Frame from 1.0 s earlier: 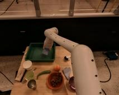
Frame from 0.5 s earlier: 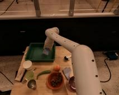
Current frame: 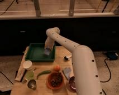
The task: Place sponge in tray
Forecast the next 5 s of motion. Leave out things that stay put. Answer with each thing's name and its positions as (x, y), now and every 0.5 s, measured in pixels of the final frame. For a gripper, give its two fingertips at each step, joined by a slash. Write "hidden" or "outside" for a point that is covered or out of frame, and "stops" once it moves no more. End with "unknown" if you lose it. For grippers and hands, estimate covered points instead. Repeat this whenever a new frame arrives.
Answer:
gray-blue sponge: (47, 52) (48, 52) (48, 52) (48, 52) (49, 52) (49, 53) (49, 53) (50, 53) stops
robot's right gripper: (49, 51)/(46, 50) (49, 51)/(46, 50) (49, 51)/(47, 50) (49, 51)/(47, 50) (50, 51)/(47, 51) (50, 52)/(47, 51) (50, 52)/(48, 51) (50, 52)/(48, 51) (51, 52)/(48, 52) stops

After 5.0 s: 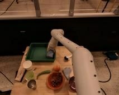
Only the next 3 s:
robot's right gripper: (51, 53)/(48, 52) (51, 52)/(49, 52) (49, 52)/(48, 52) (53, 52)/(44, 50) (53, 51)/(43, 50) stops

